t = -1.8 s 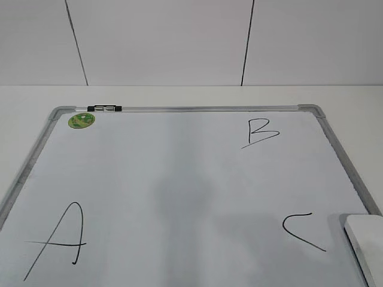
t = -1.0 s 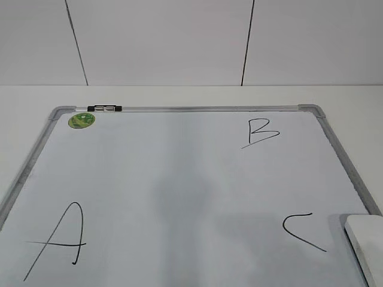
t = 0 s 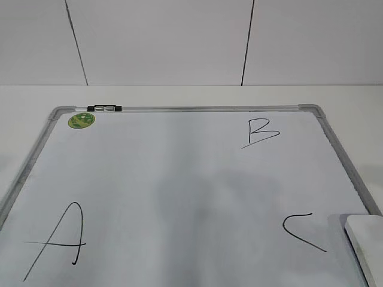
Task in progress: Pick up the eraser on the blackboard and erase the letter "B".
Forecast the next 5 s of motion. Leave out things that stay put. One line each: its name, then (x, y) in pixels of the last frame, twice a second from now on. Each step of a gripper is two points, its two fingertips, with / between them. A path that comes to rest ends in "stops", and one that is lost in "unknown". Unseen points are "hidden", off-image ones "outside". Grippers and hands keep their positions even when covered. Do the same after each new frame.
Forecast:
robot's left gripper: outside outside outside/(9, 152) (23, 149)/(38, 149) (40, 158)/(54, 158) (44, 162)/(57, 162) (44, 164)/(57, 164) (45, 164)/(57, 164) (51, 167)/(53, 167) stops

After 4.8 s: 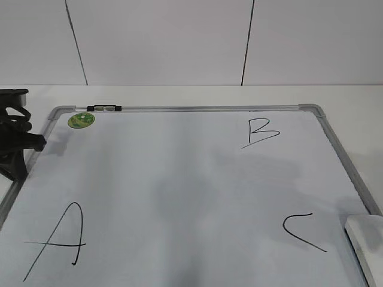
white eraser: (373, 252) (373, 252) (373, 252) (373, 252) (375, 250) (377, 247) (368, 183) (329, 128) (295, 129) (290, 131) (268, 135)
robot's right gripper: outside (377, 270)/outside (367, 256)/outside (359, 268)/outside (367, 269)/outside (370, 265)/outside (356, 188)/outside (310, 120)/(340, 119) (276, 129)/(302, 127) (273, 131)/(298, 129) (246, 137)/(271, 134)

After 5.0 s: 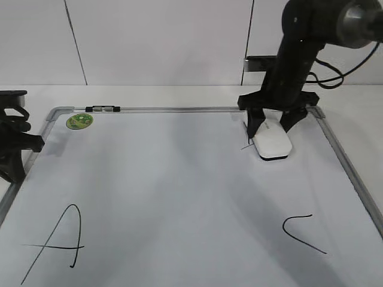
white eraser: (267, 135) (277, 133) (286, 131) (285, 132) (238, 142) (262, 132) (285, 123) (276, 124) (211, 144) (268, 126) (296, 128)
robot's right gripper: (250, 136)/(275, 134) (215, 147)/(239, 142) (253, 134)/(278, 134) (275, 129)/(300, 130) (221, 143)/(245, 139) (221, 137)/(246, 134) (272, 122)/(297, 123) (261, 123)/(285, 123) (195, 144)/(219, 139) (252, 125)/(276, 125) (268, 119)/(292, 120)

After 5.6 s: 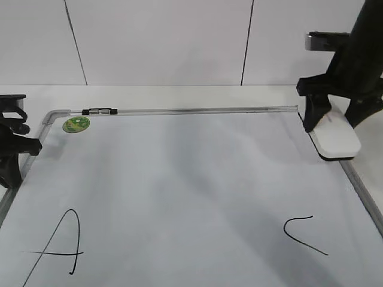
white eraser: (330, 130) (334, 140) (337, 150) (339, 158) (338, 159) (337, 160) (337, 161) (334, 166) stops
robot's left gripper: (46, 174)/(47, 174) (46, 174)/(47, 174) (46, 175)/(47, 175) (46, 175)/(47, 175) (46, 175)/(47, 175) (46, 175)/(47, 175) (46, 175)/(47, 175) (46, 175)/(47, 175) (46, 175)/(47, 175) (46, 176)/(48, 176) (37, 175)/(53, 176)
robot's right gripper: (308, 127)/(339, 127) (329, 149)/(360, 147) (324, 148)/(354, 148) (319, 156)/(348, 157) (318, 157)/(347, 158) (319, 157)/(348, 158) (319, 157)/(348, 158) (316, 157)/(351, 158) (317, 148)/(351, 150) (326, 115)/(361, 117) (340, 87)/(377, 89)

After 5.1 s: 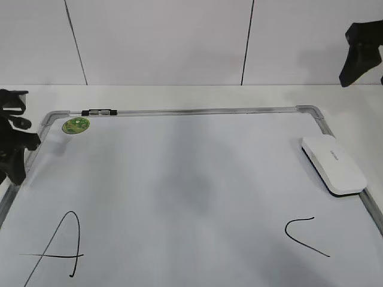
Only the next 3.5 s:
robot's left gripper: (36, 170)/(52, 170) (12, 123)/(31, 124) outside outside outside stops
robot's right gripper: (343, 83)/(380, 85) (375, 91)/outside outside outside outside stops

